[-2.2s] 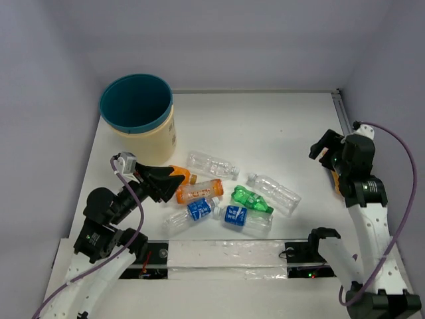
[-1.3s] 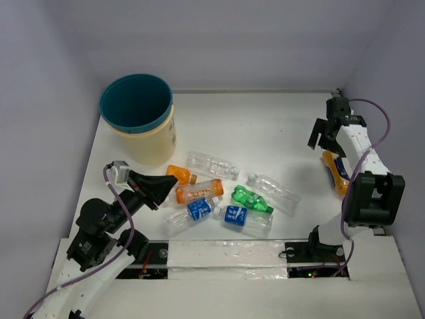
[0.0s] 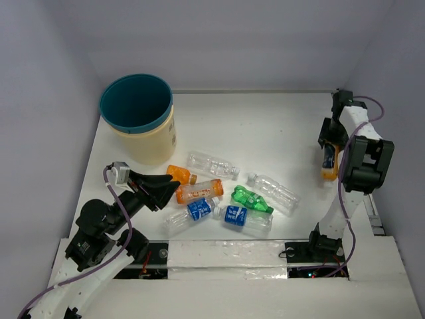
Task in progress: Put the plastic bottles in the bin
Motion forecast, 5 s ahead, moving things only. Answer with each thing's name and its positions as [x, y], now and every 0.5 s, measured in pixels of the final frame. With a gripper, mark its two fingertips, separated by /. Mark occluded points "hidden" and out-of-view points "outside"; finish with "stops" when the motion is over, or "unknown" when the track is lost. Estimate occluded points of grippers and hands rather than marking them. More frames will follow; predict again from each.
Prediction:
orange bottle with navy label: [330, 160] [265, 88] [199, 74] [147, 89] [136, 116] [147, 116] [153, 120] [153, 120] [153, 120] hidden hidden
clear bottle with blue label: [191, 213] [191, 213] [191, 213] [191, 213] [191, 213] [191, 213] [191, 213] [192, 214] [193, 216] [195, 179] [185, 113]
left gripper: [172, 176]/[181, 183] [170, 174]/[177, 179] [161, 170]/[180, 180] [161, 165]/[187, 182] [181, 166]/[199, 186] [193, 189]/[207, 202] [197, 207]/[210, 216] [194, 209]/[208, 218] [190, 209]/[206, 218] [191, 166]/[206, 179] [174, 92]/[196, 111]
right gripper: [320, 145]/[340, 149] [258, 72]/[280, 89] [192, 57]/[213, 74] [155, 59]/[172, 76] [199, 86]/[214, 108] [247, 129]/[261, 154] [255, 153]/[267, 175] [252, 161]/[264, 182] [248, 172]/[261, 189] [239, 187]/[251, 205] [227, 199]/[237, 225]

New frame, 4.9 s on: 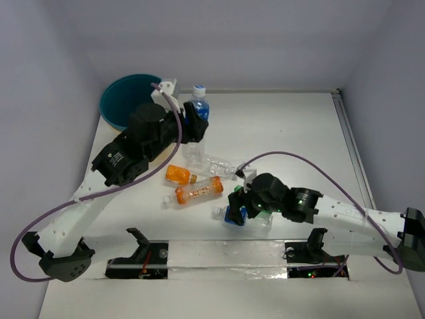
orange bottle with navy label: hidden [153, 120] [153, 120] [153, 120] hidden [143, 118] [143, 118] [143, 118] hidden [143, 118] [143, 118]
clear bottle with blue label: [197, 126] [148, 73] [141, 74] [148, 104] [149, 118] stops
clear bottle with blue label: [244, 218] [244, 219] [244, 221] [240, 226] [238, 225] [200, 156] [157, 72] [151, 89] [135, 113] [126, 116] [126, 116]
left gripper: [188, 104]/[207, 124] [134, 56]/[159, 71] [126, 53]/[152, 73] [114, 86]/[155, 85] [138, 95]/[165, 104] [138, 144]/[157, 145] [141, 163]/[159, 163] [141, 165]/[161, 166] [155, 157]/[178, 169] [190, 162]/[205, 180] [207, 180]/[221, 192]
right gripper: [230, 197]/[238, 223] [218, 204]/[233, 230] [215, 208]/[232, 232] [211, 214]/[230, 236] [210, 211]/[229, 233] [187, 157]/[202, 171] [143, 69]/[154, 90] [141, 78]/[148, 94] [176, 95]/[186, 117] [237, 133]/[253, 159] [242, 175]/[257, 194]

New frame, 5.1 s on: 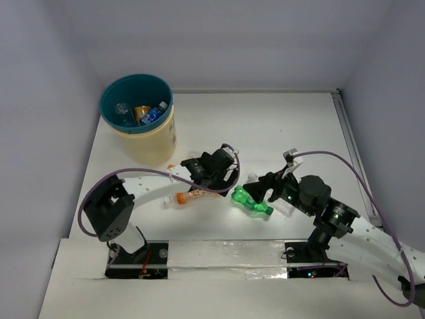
clear bottle with orange label: [196, 191] [195, 195] [191, 189] [179, 157] [159, 110] [140, 79] [142, 95] [147, 116] [147, 124] hidden hidden
green bottle: [251, 200] [251, 200] [251, 200] [251, 201] [251, 204] [251, 208] [248, 207] [214, 165] [171, 122] [144, 107] [143, 116]
left gripper: [211, 184]/[225, 195] [211, 188]/[224, 198] [204, 176]/[218, 187] [187, 127]/[200, 143] [148, 78]/[173, 89] [123, 43]/[152, 64] [104, 64]/[141, 59] [96, 95]/[132, 81] [106, 119]/[132, 112] [128, 138]/[145, 138] [143, 136]/[173, 145]
right gripper: [244, 186]/[258, 203] [245, 189]/[260, 205] [244, 192]/[259, 205] [239, 199]/[255, 200] [234, 205]/[251, 201] [233, 208]/[249, 202] [230, 204]/[246, 200] [196, 158]/[216, 165] [154, 107]/[173, 123] [129, 80]/[142, 99] [172, 73]/[190, 99]

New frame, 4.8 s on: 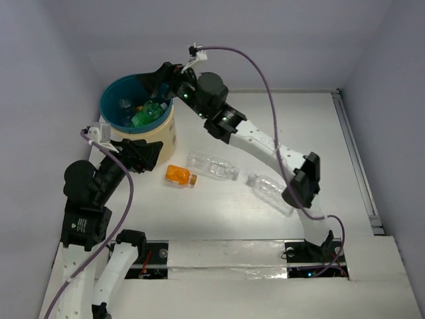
clear unlabelled bottle: [212, 165] [212, 165] [212, 165] [213, 165] [214, 165] [214, 162] [214, 159] [217, 146] [198, 109] [159, 66] [131, 77]
large clear unlabelled bottle: [275, 193] [275, 193] [275, 193] [275, 193] [275, 193] [275, 193] [275, 193] [274, 196] [272, 199] [265, 198] [242, 165]
left gripper: [143, 140]/[163, 143] [156, 143]/[186, 151] [179, 157]/[205, 160] [197, 167]/[219, 166] [203, 164]/[222, 163] [205, 160]/[223, 158] [205, 155]/[222, 153] [208, 142]/[223, 140] [186, 98]/[204, 102] [141, 40]/[165, 55] [99, 62]/[129, 56]
right gripper: [137, 76]/[152, 97] [201, 91]/[218, 117] [230, 128]/[244, 151] [249, 158]/[262, 177] [248, 164]/[261, 182] [249, 171]/[263, 184] [253, 179]/[268, 184] [254, 185]/[268, 184] [253, 189]/[267, 186] [252, 187]/[266, 185] [230, 150]/[250, 157]

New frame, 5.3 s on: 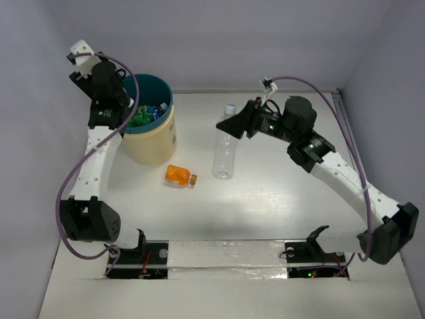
clear unlabelled bottle: [112, 85] [127, 106] [132, 106] hidden hidden hidden hidden hidden hidden hidden hidden
large clear unlabelled bottle: [226, 143] [187, 85] [161, 86] [151, 99] [146, 105] [146, 105] [146, 105] [146, 105] [146, 105] [147, 102] [148, 101]
small orange bottle: [180, 175] [180, 175] [180, 175] [180, 175] [180, 175] [180, 175] [182, 178] [160, 126] [138, 100] [126, 105] [126, 111]
left gripper: [72, 76]/[105, 57] [69, 91]/[107, 62] [86, 111]/[111, 95] [109, 134]/[125, 126] [128, 146]/[139, 143] [131, 150]/[148, 147] [130, 150]/[148, 147] [109, 144]/[129, 139] [101, 142]/[121, 136] [99, 143]/[120, 136] [102, 141]/[126, 134]
right gripper: [216, 126]/[238, 138] [182, 65]/[202, 83] [158, 55]/[172, 74] [181, 86]/[197, 107] [187, 143]/[202, 155] [175, 175]/[187, 182] [178, 178]/[188, 187] [158, 132]/[175, 145] [135, 108]/[152, 121] [124, 101]/[139, 116] [153, 94]/[171, 116]

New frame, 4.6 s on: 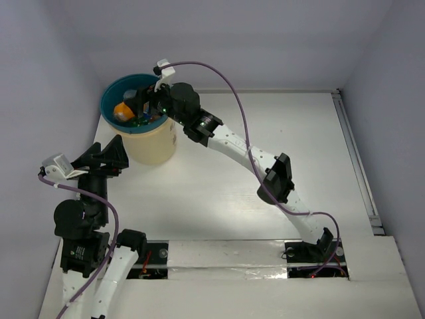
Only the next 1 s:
left gripper: [98, 143]/[120, 136] [104, 141]/[128, 134] [122, 144]/[147, 141]
right gripper: [124, 100]/[139, 116] [163, 92]/[182, 116] [305, 132]/[316, 126]

